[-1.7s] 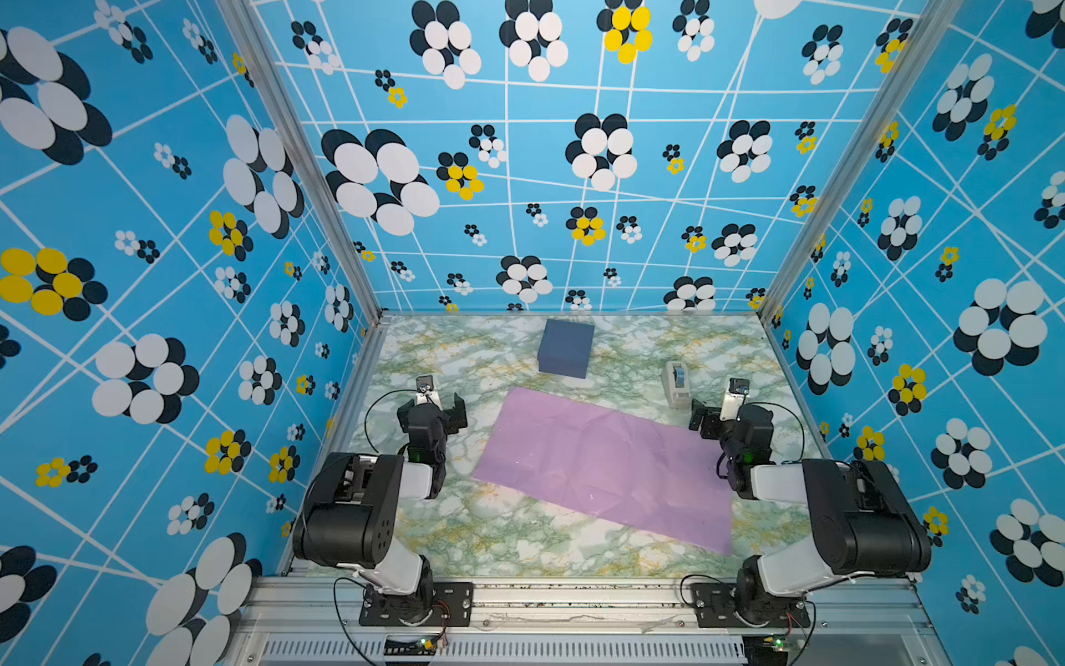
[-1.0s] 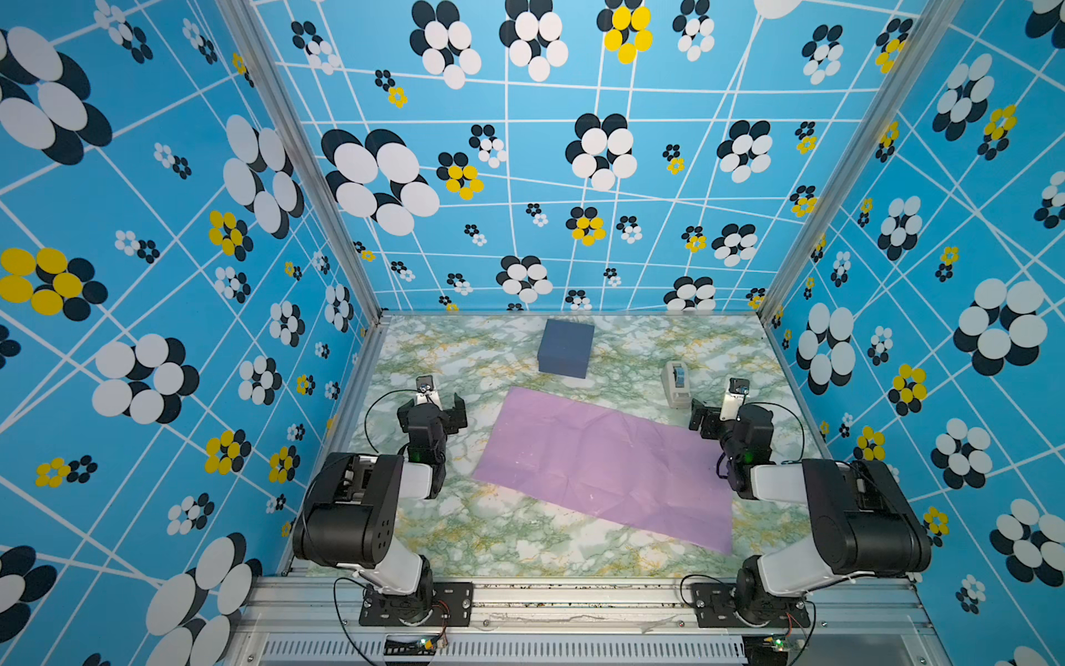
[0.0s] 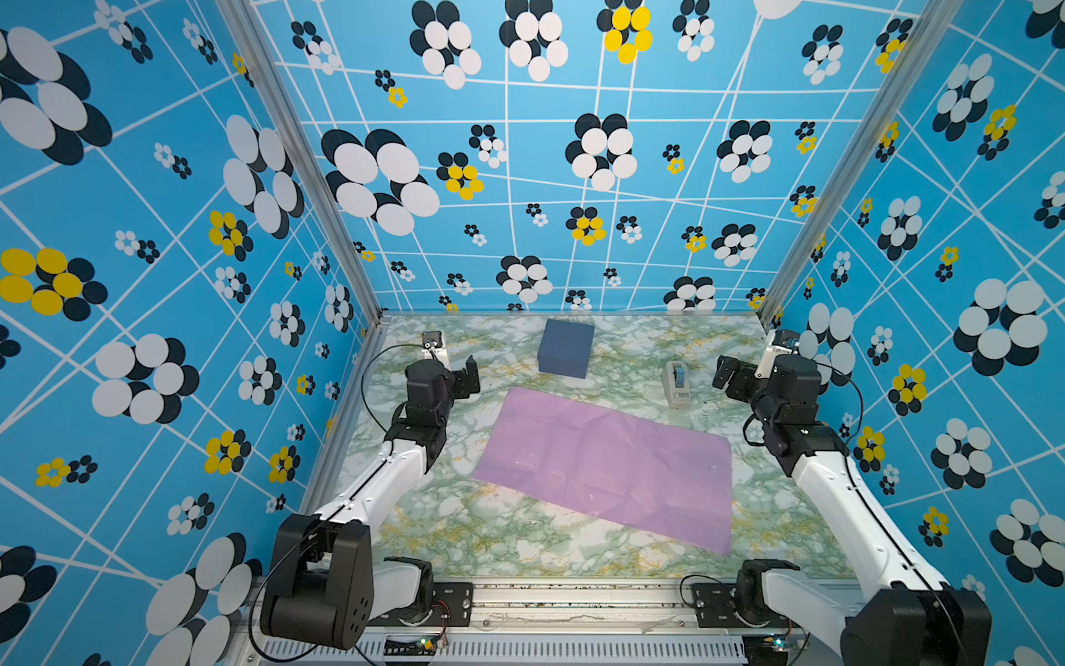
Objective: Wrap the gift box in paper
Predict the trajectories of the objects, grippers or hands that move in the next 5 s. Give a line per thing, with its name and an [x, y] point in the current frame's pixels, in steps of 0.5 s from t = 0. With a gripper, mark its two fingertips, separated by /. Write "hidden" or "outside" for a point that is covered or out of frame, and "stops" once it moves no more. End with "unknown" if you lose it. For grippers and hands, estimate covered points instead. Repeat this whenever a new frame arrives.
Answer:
dark blue gift box: [566, 348] [566, 348] [566, 348] [566, 348] [566, 348] [566, 348] [566, 348] [568, 349] [575, 354] [581, 360] [586, 364]
purple wrapping paper: [607, 465] [607, 465] [602, 463] [577, 455] [572, 453] [572, 453] [572, 453] [572, 452] [572, 452] [578, 456] [587, 461]
robot's left gripper: [430, 361]/[471, 359] [477, 401]/[512, 396] [480, 397]/[514, 391] [487, 397]/[519, 390] [499, 347]/[527, 341] [515, 335]/[540, 330] [529, 327]/[551, 321] [542, 323]/[564, 316] [560, 322]/[573, 318] [566, 335]/[580, 334] [565, 318]/[584, 317]
robot's right gripper: [720, 359]/[763, 372] [697, 459]/[731, 486] [696, 459]/[727, 486] [666, 443]/[695, 467] [647, 409]/[667, 420] [560, 403]/[568, 407] [562, 411]/[565, 413] [562, 411]/[564, 413] [563, 411]/[565, 413] [571, 410]/[578, 417] [599, 420]/[602, 423]

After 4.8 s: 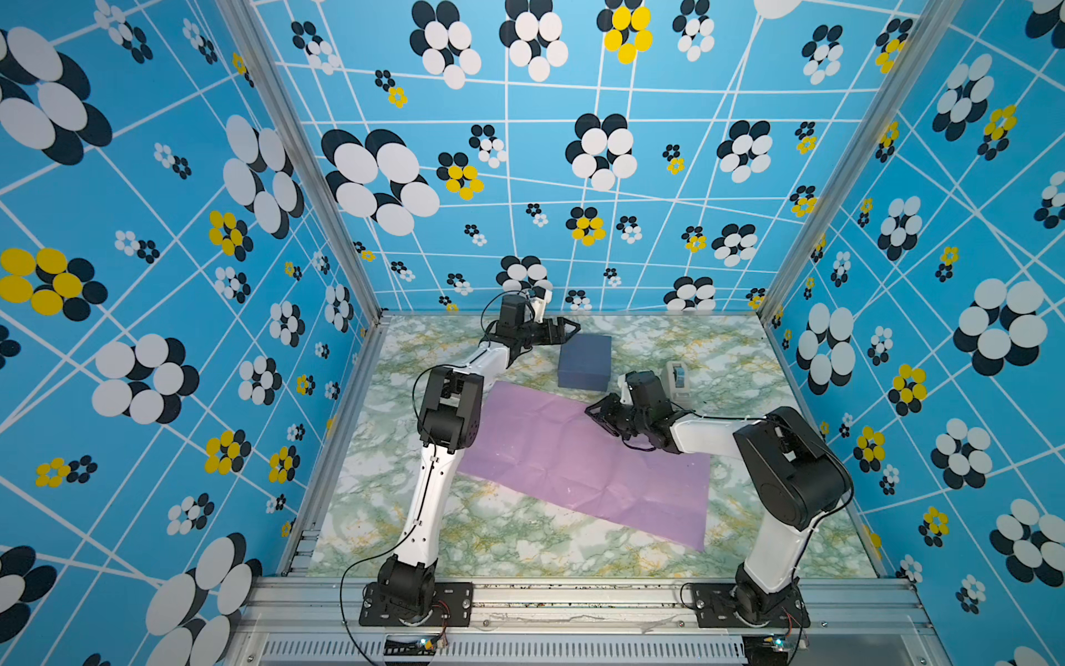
robot's left gripper: [561, 327]/[580, 325] [577, 328]/[592, 327] [583, 344]/[593, 344] [542, 321]/[552, 320] [561, 410]/[565, 409] [559, 417]/[562, 416] [555, 406]/[559, 404] stops
robot's right gripper: [586, 410]/[592, 416] [599, 419]/[602, 422] [596, 414]/[602, 418] [610, 377]/[632, 388] [602, 373]/[628, 379] [600, 370]/[621, 377] [603, 371]/[618, 376] [622, 384]/[637, 388] [593, 437]/[598, 441] [611, 426]/[614, 429] [615, 420]/[619, 423]

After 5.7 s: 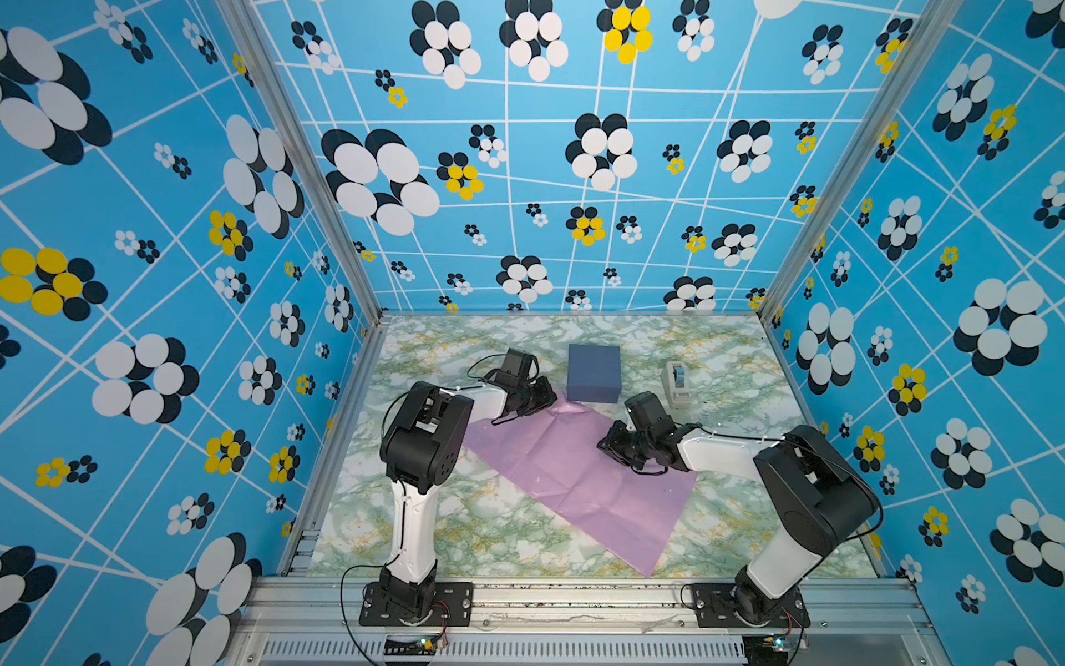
purple wrapping paper: [579, 466] [581, 466] [582, 468] [584, 471] [588, 466] [592, 458] [591, 459] [595, 462] [594, 460] [602, 461] [613, 463]
robot's left gripper: [551, 400]/[556, 397] [551, 400]/[558, 396] [545, 410]/[554, 405] [556, 402]/[561, 400] [547, 402]/[551, 400] [539, 397]/[543, 395] [526, 395]/[530, 393] [535, 362]/[549, 357] [568, 341]/[582, 338] [587, 340]/[598, 338] [574, 345]/[586, 342]
robot's right gripper: [598, 445]/[604, 449] [619, 432]/[623, 435] [628, 421]/[644, 433] [608, 450]/[615, 455] [624, 440]/[627, 442] [622, 431]/[625, 434] [616, 436]/[619, 439] [618, 420]/[630, 428] [595, 427]/[596, 428] [598, 419]/[599, 420] [596, 418]/[604, 425]

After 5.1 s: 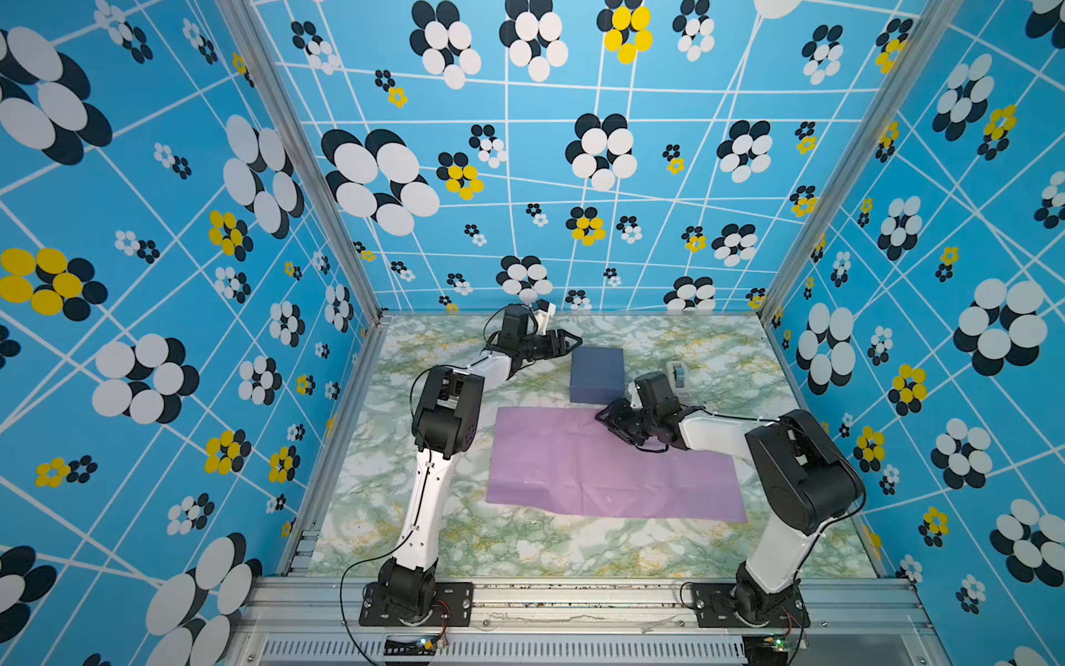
dark blue gift box: [597, 375] [597, 375] [596, 375] [596, 375] [596, 376] [602, 386] [609, 398] [617, 404] [624, 414] stops
robot's left gripper: [569, 342]/[581, 339] [561, 362]/[576, 356] [574, 374]/[587, 368] [573, 373]/[586, 367] [573, 373]/[585, 366] [579, 378]/[591, 372] [586, 369]/[603, 364] [595, 371]/[611, 367] [610, 391]/[623, 389] [554, 393]/[572, 388] [497, 458]/[519, 443]
robot's right gripper: [596, 417]/[608, 427] [607, 376]/[628, 390] [609, 381]/[622, 390] [608, 381]/[617, 388] [604, 381]/[614, 387] [606, 395]/[617, 403] [640, 403]/[656, 417] [655, 450]/[658, 453] [654, 451]/[655, 452] [669, 437]/[687, 455] [681, 446]/[702, 467]

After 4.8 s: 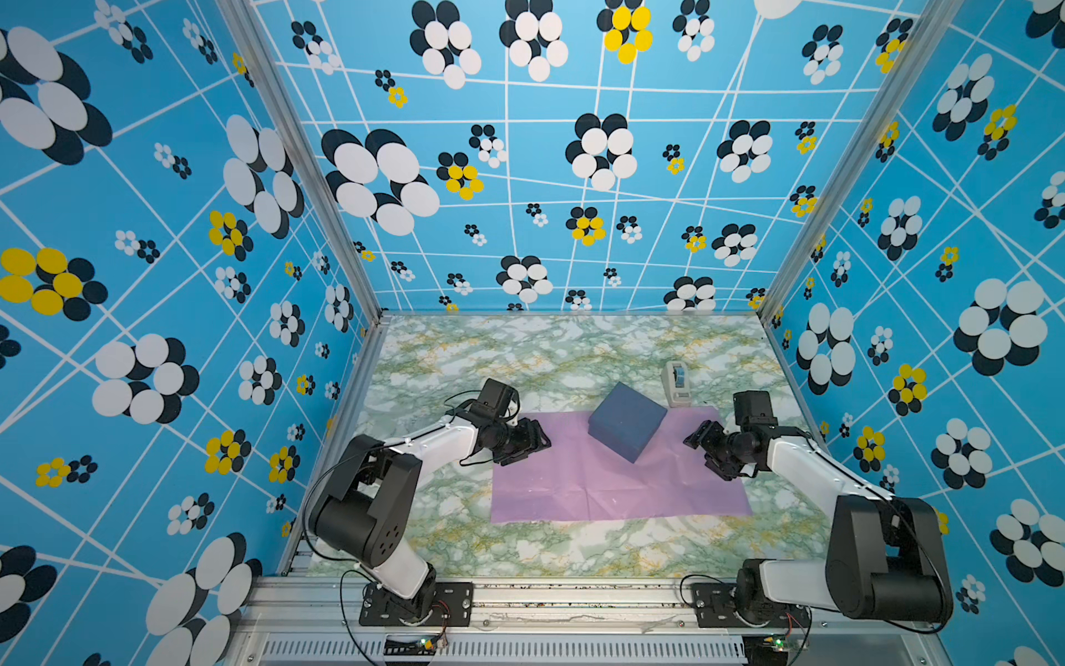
dark blue gift box: [627, 421] [627, 421] [617, 416] [598, 407] [588, 402] [586, 401] [586, 402] [582, 407] [575, 415] [572, 428] [571, 434]
purple wrapping paper: [616, 465] [616, 465] [605, 457] [586, 442] [573, 434] [572, 434] [572, 435] [572, 439] [572, 447] stops
robot's left gripper: [528, 454]/[550, 443] [479, 506]/[500, 484] [502, 499]/[509, 488] [481, 472]/[481, 472] [444, 453]/[456, 441] [486, 437]/[495, 432] [495, 436]/[502, 432] [496, 438]/[502, 434] [497, 431]/[502, 428] stops
robot's right gripper: [685, 441]/[705, 462] [679, 449]/[700, 470] [672, 450]/[693, 471] [653, 445]/[673, 463] [645, 412]/[668, 428] [612, 364]/[635, 371] [581, 368]/[599, 370] [570, 378]/[580, 378] [564, 384]/[572, 384] [554, 411]/[561, 410] [593, 381]/[612, 387]

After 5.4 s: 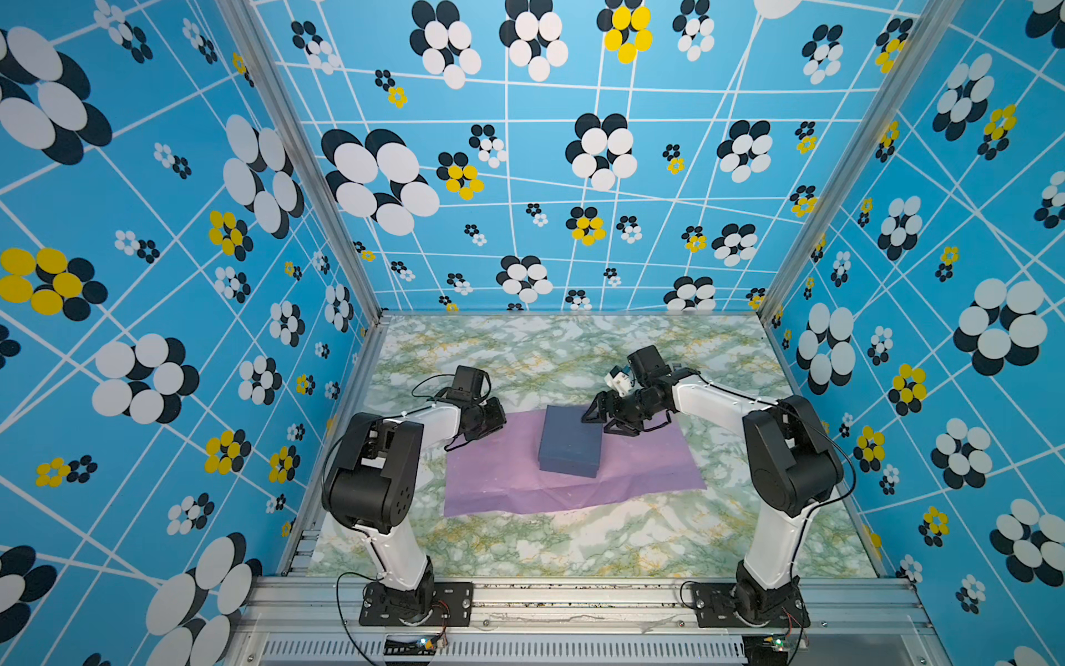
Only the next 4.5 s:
dark blue gift box: [571, 440] [561, 436] [561, 436] [559, 438] [554, 440] [550, 440] [548, 440] [548, 442] [550, 450] [553, 461]
robot's left gripper: [498, 424]/[503, 421] [498, 424]/[503, 421] [486, 435]/[495, 431] [473, 452]/[479, 448] [476, 445]/[481, 441] [475, 443]/[483, 438] [511, 393]/[530, 392] [552, 400]/[567, 404] [553, 415]/[565, 418] [550, 429]/[562, 432]
robot's right gripper: [583, 420]/[604, 430] [575, 413]/[587, 418] [588, 412]/[605, 420] [574, 398]/[591, 406] [565, 409]/[578, 414] [551, 401]/[565, 407] [597, 414]/[604, 419] [607, 439]/[611, 442] stops

